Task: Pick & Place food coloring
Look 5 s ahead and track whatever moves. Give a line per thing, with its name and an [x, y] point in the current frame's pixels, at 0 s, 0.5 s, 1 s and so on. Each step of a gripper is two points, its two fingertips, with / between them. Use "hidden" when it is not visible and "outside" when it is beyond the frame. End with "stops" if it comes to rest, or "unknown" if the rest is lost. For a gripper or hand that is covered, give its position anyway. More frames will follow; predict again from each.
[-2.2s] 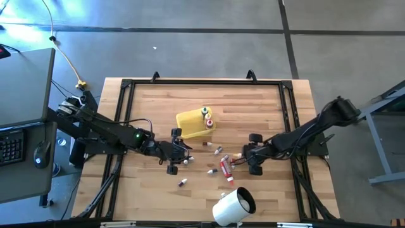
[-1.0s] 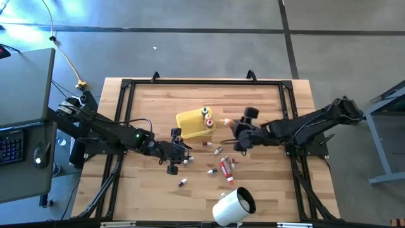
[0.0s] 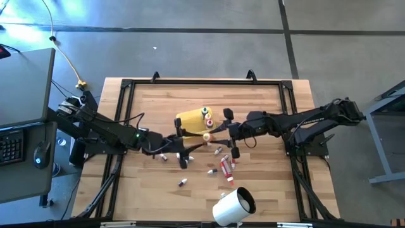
peach squeeze bottle: [208, 138] [208, 140] [208, 141] [207, 139] [207, 138] [205, 132] [201, 120] [195, 109] [185, 110] [184, 116] [192, 115]
robot's left gripper: [203, 137]/[204, 144] [203, 135]/[204, 143] [207, 136]/[207, 144] [209, 136]/[209, 144] [210, 137]/[210, 143] [206, 124]/[208, 129] [198, 114]/[201, 118] [200, 111]/[203, 114] [176, 101]/[179, 105] [180, 109]/[182, 113] [198, 111]/[201, 115]
robot's right gripper: [210, 140]/[209, 133] [211, 144]/[209, 136] [211, 145]/[209, 137] [210, 143]/[208, 136] [210, 144]/[208, 136] [212, 135]/[212, 128] [219, 131]/[221, 124] stops

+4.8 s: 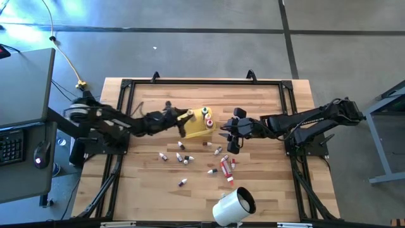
small red dropper bottle: [233, 163] [233, 163] [233, 163] [233, 163] [233, 163] [233, 163] [233, 163] [233, 163] [233, 163] [248, 167] [267, 172]
robot's left gripper: [192, 111]/[194, 115] [197, 110]/[199, 114] [194, 106]/[198, 110] [195, 106]/[198, 111] [199, 105]/[202, 109] [198, 105]/[201, 109] [197, 104]/[200, 108] [196, 101]/[201, 107] [197, 108]/[201, 116] [195, 128]/[197, 137] [195, 127]/[197, 136]
robot's right gripper: [219, 133]/[220, 127] [219, 134]/[220, 127] [219, 134]/[220, 127] [219, 133]/[220, 127] [219, 133]/[220, 127] [219, 133]/[220, 127] [219, 133]/[220, 127] [219, 133]/[220, 127] [220, 146]/[220, 140] [226, 164]/[227, 159] [223, 169]/[224, 163]

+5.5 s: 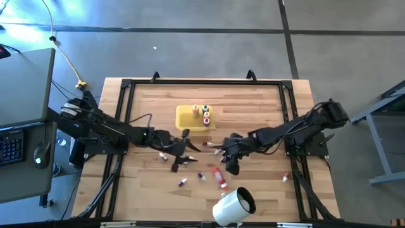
large red squeeze bottle: [220, 178] [216, 181] [217, 180] [216, 180] [217, 180] [217, 180] [215, 170] [212, 157] [210, 144] [207, 138] [204, 134]
robot's left gripper: [201, 153]/[198, 162] [212, 158]/[209, 165] [214, 159]/[211, 166] [214, 168]/[210, 175] [217, 171]/[210, 181] [220, 173]/[213, 181] [219, 174]/[213, 181] [217, 170]/[213, 175] [212, 145]/[210, 150] [193, 122]/[193, 129] [200, 129]/[200, 137]
robot's right gripper: [221, 162]/[222, 156] [241, 166]/[241, 159] [241, 165]/[241, 158] [241, 165]/[241, 158] [239, 166]/[239, 159] [239, 166]/[239, 159] [239, 166]/[239, 159] [239, 166]/[239, 159] [232, 151]/[234, 144] [228, 146]/[229, 139] [213, 137]/[215, 129]

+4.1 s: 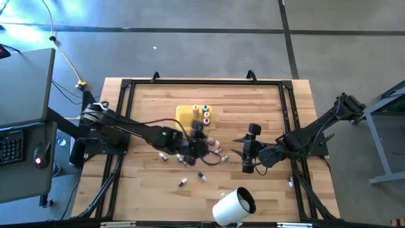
large red squeeze bottle: [209, 142] [206, 137] stops
robot's left gripper: [208, 137]/[207, 142] [194, 123]/[194, 130] [201, 129]/[201, 136] [204, 130]/[204, 137] [204, 130]/[204, 137] [204, 130]/[204, 137] [204, 130]/[204, 138] [203, 130]/[203, 138] [208, 131]/[207, 140] [209, 127]/[209, 139] [212, 127]/[212, 140]
robot's right gripper: [231, 149]/[232, 142] [225, 142]/[227, 135] [212, 138]/[213, 130] [211, 140]/[212, 131] [211, 140]/[212, 132] [211, 142]/[212, 131] [212, 143]/[212, 131] [212, 139]/[212, 132] stops

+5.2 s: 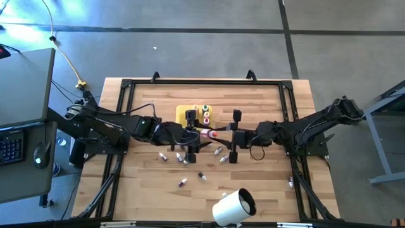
large red squeeze bottle: [208, 134] [208, 136] [208, 136] [194, 129] [175, 119] [176, 116] [182, 115] [190, 115] [195, 114] [197, 115] [198, 116]
robot's left gripper: [213, 129]/[213, 141] [213, 129]/[213, 141] [213, 131]/[213, 139] [201, 123]/[202, 131] [169, 111]/[170, 119] [176, 113]/[179, 120] [179, 108]/[181, 114] [189, 109]/[191, 114] [197, 110]/[200, 115] [196, 111]/[199, 116] [200, 113]/[203, 117]
robot's right gripper: [211, 136]/[212, 130] [211, 138]/[211, 132] [211, 139]/[211, 131] [213, 141]/[214, 130] [220, 147]/[222, 136] [220, 148]/[222, 138] stops

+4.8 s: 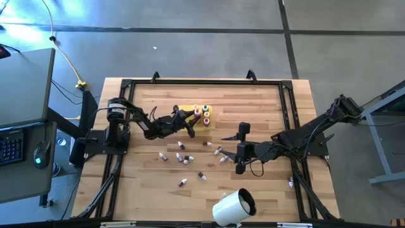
robot's left gripper: [197, 112]/[200, 117] [199, 113]/[203, 117] [200, 114]/[203, 119] [199, 113]/[203, 118] [199, 112]/[204, 118] [200, 109]/[205, 116] [200, 101]/[204, 110] [185, 118]/[186, 129] [180, 149]/[180, 160] [185, 155]/[186, 165] [186, 156]/[187, 165]

